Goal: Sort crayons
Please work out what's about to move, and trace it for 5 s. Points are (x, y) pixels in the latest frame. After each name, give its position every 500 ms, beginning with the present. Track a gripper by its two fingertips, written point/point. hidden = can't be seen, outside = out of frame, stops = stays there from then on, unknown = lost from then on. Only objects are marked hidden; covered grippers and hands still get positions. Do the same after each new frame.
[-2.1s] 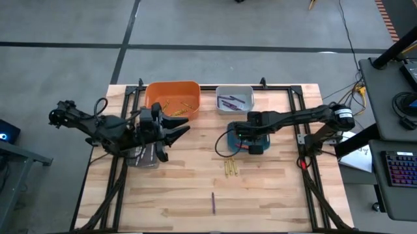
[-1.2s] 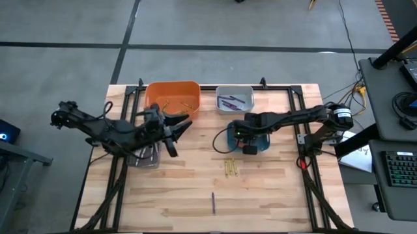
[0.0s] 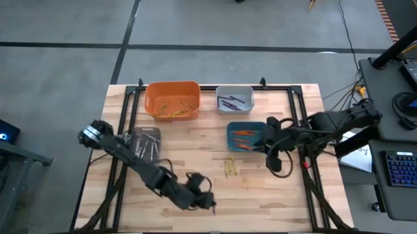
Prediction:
purple crayon: (213, 203) hidden hidden hidden hidden hidden (229, 136) (231, 130) (227, 127) hidden hidden
robot's left gripper: (213, 201)/(216, 202) (209, 204)/(213, 205) (212, 204)/(220, 205) (208, 200)/(216, 201) (209, 199)/(209, 199) (221, 182)/(221, 182) (222, 141)/(222, 141) (229, 130)/(229, 130) (226, 127)/(227, 129) (190, 94)/(193, 100) (183, 99)/(186, 104)
robot's right gripper: (253, 150)/(254, 146) (255, 152)/(255, 149) (255, 152)/(255, 149) (255, 153)/(255, 149) (255, 153)/(255, 149) (250, 158)/(250, 155) (233, 157)/(231, 149) (217, 144)/(216, 135) (214, 132)/(214, 131) (223, 100)/(223, 100) (236, 93)/(236, 93)

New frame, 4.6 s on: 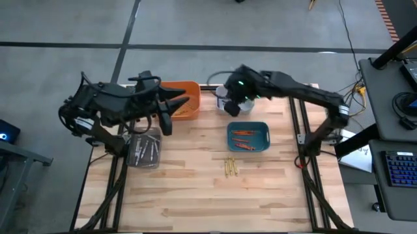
robot's left gripper: (187, 92)/(190, 97) (182, 99)/(185, 104) (178, 98)/(181, 103) (180, 101)/(183, 106) (202, 125)/(205, 129) (215, 150)/(219, 153) (221, 166)/(224, 168) (226, 165)/(228, 167) (220, 167)/(222, 170) (220, 165)/(222, 166) (224, 163)/(226, 164)
robot's right gripper: (227, 96)/(227, 96) (238, 95)/(238, 95) (238, 99)/(239, 97) (239, 97)/(241, 94) (242, 102)/(244, 99) (252, 130)/(252, 127) (257, 144)/(257, 141) (257, 145)/(257, 142) (257, 145)/(257, 142) (256, 142)/(257, 138) (256, 140)/(256, 137)

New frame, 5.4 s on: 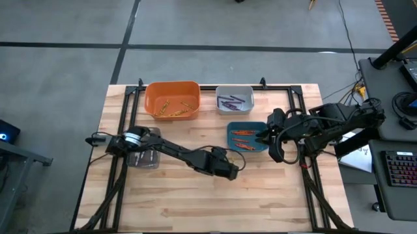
yellow crayon: hidden hidden hidden hidden (194, 136) (188, 128) (180, 117) (173, 106) (171, 106) hidden (171, 107)
robot's left gripper: (223, 165)/(226, 166) (225, 168)/(228, 169) (222, 168)/(225, 169) (216, 170)/(216, 170) (193, 142)/(193, 142) (177, 105)/(177, 105) (171, 104)/(171, 104) (169, 103)/(171, 103) (180, 95)/(182, 96) (188, 123)/(190, 125) (179, 131)/(180, 133)
robot's right gripper: (256, 140)/(256, 137) (256, 141)/(256, 137) (256, 141)/(256, 137) (256, 141)/(257, 138) (256, 140)/(256, 137) (248, 115)/(250, 112) (238, 108)/(240, 106) (234, 111)/(236, 109) (232, 134)/(234, 132) (233, 172)/(235, 170) (240, 184)/(242, 182)

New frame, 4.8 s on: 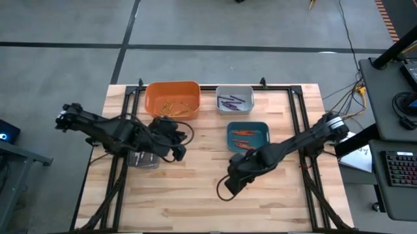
robot's left gripper: (186, 134)/(188, 136) (171, 126)/(172, 127) (165, 123)/(166, 125) (165, 122)/(166, 123) (165, 122)/(166, 124) (165, 121)/(166, 123) (166, 122)/(167, 124) (174, 125)/(175, 126) (182, 128)/(183, 129) (191, 129)/(191, 131) (207, 138)/(207, 144)
robot's right gripper: (237, 183)/(239, 181) (239, 182)/(241, 180) (234, 170)/(237, 168) (235, 168)/(238, 167) (235, 168)/(238, 167) (236, 168)/(238, 167) (237, 167)/(240, 166) (238, 168)/(240, 166) (239, 167)/(239, 167) (233, 155)/(233, 155) (213, 145)/(213, 145)

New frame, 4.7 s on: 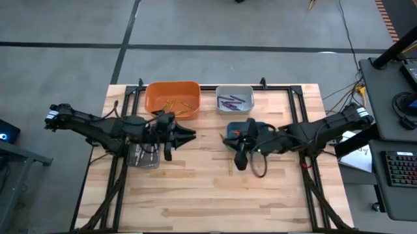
yellow crayon: (224, 140) (219, 142) (213, 144) (195, 131) (175, 115) (166, 109) (165, 109) (165, 109) hidden hidden hidden
robot's left gripper: (195, 133)/(195, 136) (212, 140)/(211, 146) (215, 139)/(214, 144) (215, 140)/(214, 140) (187, 105)/(187, 106) (174, 98)/(175, 98) (172, 98)/(174, 99) (181, 103)/(183, 104) (204, 107)/(205, 109) (206, 113)/(207, 115) (204, 113)/(205, 115)
robot's right gripper: (225, 142)/(225, 142) (212, 145)/(212, 145) (212, 147)/(212, 147) (213, 147)/(213, 143) (222, 135)/(225, 130) (220, 137)/(223, 132) (219, 138)/(222, 133) (222, 147)/(225, 144) (217, 169)/(221, 168) (230, 172)/(235, 170) (230, 169)/(234, 167)

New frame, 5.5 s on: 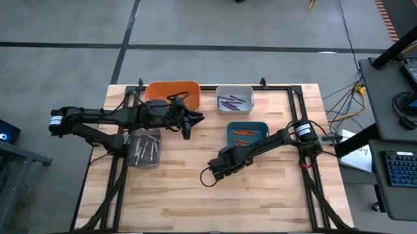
yellow crayon: hidden hidden (211, 145) (209, 143) (207, 139) (203, 132) (193, 114) (166, 104) stops
robot's left gripper: (203, 115)/(204, 117) (203, 122)/(204, 124) (199, 133)/(199, 137) (203, 134)/(201, 142) (209, 135)/(208, 143) (209, 133)/(209, 133) (196, 108)/(196, 108) (167, 91)/(167, 91) (165, 92)/(167, 92) (170, 94)/(171, 95) (139, 93)/(140, 94)
robot's right gripper: (229, 170)/(232, 168) (229, 170)/(230, 170) (217, 159)/(217, 159) (208, 147)/(208, 147) (207, 143)/(207, 142) (207, 142)/(207, 142) (210, 130)/(213, 125) (209, 127)/(212, 123) (210, 119)/(213, 115) (229, 102)/(231, 99) (251, 86)/(254, 84)

